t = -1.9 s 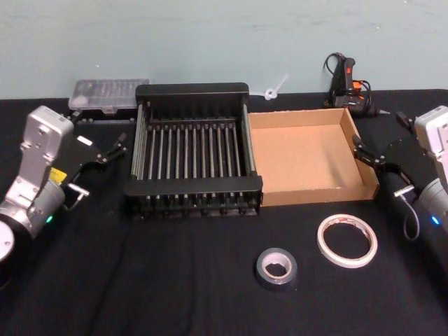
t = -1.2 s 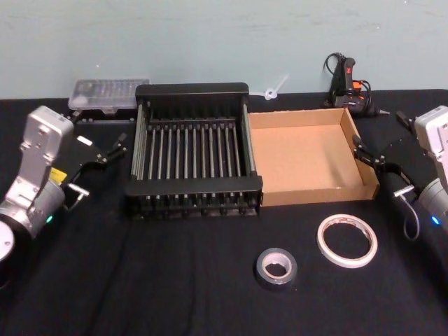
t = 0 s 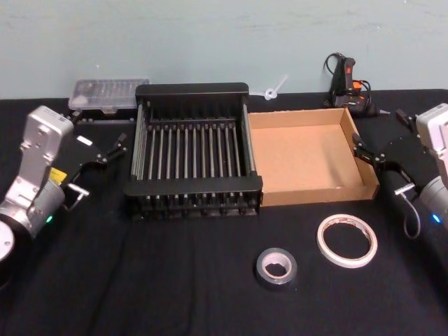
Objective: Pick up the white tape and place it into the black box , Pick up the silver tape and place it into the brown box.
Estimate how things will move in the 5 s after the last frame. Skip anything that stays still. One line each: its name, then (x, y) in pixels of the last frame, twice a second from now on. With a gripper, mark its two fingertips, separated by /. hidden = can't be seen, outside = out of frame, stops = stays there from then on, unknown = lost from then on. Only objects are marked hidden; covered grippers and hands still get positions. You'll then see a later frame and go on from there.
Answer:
robot's right gripper: (355, 134)/(396, 113) (361, 135)/(402, 114) (369, 153)/(408, 132) (363, 183)/(401, 162) (358, 211)/(393, 191) (355, 227)/(389, 207) (353, 237)/(386, 218) (351, 240)/(384, 222) (350, 240)/(383, 223) (350, 240)/(383, 223) (355, 237)/(378, 225)

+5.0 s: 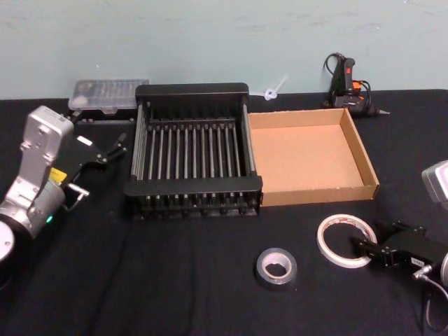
white tape roll: (347, 241) (351, 247) (352, 243) (349, 227) (347, 210) (319, 182) (285, 152) (250, 127) (225, 132) (217, 138) (219, 155)
robot's right gripper: (355, 237)/(378, 225) (364, 233)/(372, 229) (367, 233)/(371, 231) (367, 231)/(371, 229) (365, 198)/(369, 195) (339, 150)/(343, 148) (303, 119)/(307, 117) (263, 109)/(266, 106) (234, 113)/(238, 111) (227, 115)/(230, 113) (224, 117)/(232, 110)

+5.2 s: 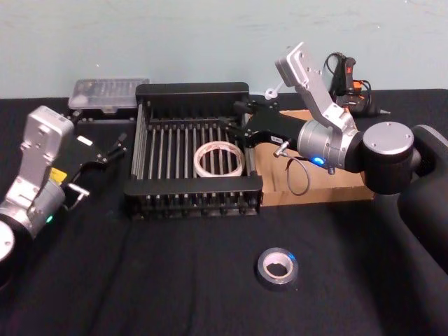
robot's right gripper: (221, 119)/(234, 107) (216, 125)/(241, 102) (230, 117)/(258, 93) (266, 139)/(296, 114) (281, 188)/(309, 163) (275, 223)/(301, 197) (275, 247)/(298, 218) (277, 259)/(298, 229) (275, 264)/(296, 233) (275, 267)/(296, 236) (274, 268)/(294, 237)

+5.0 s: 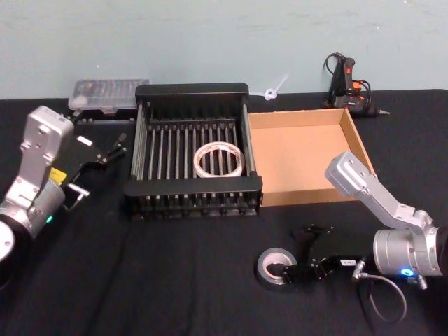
silver tape roll: (277, 269) (277, 269) (279, 268) (282, 265) (283, 262) (293, 199) (305, 158) (306, 150) (309, 144) (315, 147) (322, 152)
robot's right gripper: (274, 268)/(294, 237) (274, 268)/(294, 238) (278, 262)/(290, 244) (284, 255)/(288, 249) (284, 249)/(288, 244) (296, 188)/(301, 184) (309, 148)/(315, 144) (313, 135)/(318, 132) (313, 133)/(319, 130) (312, 134)/(319, 130) (304, 137)/(324, 127)

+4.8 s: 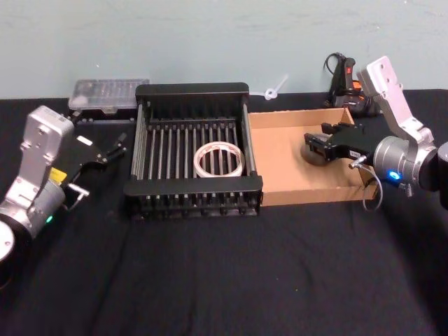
silver tape roll: (318, 150) (326, 155) stops
robot's right gripper: (308, 136)/(321, 128) (300, 140)/(328, 124) (300, 138)/(331, 122) (324, 109)/(363, 95) (343, 127)/(384, 115) (350, 130)/(393, 119) stops

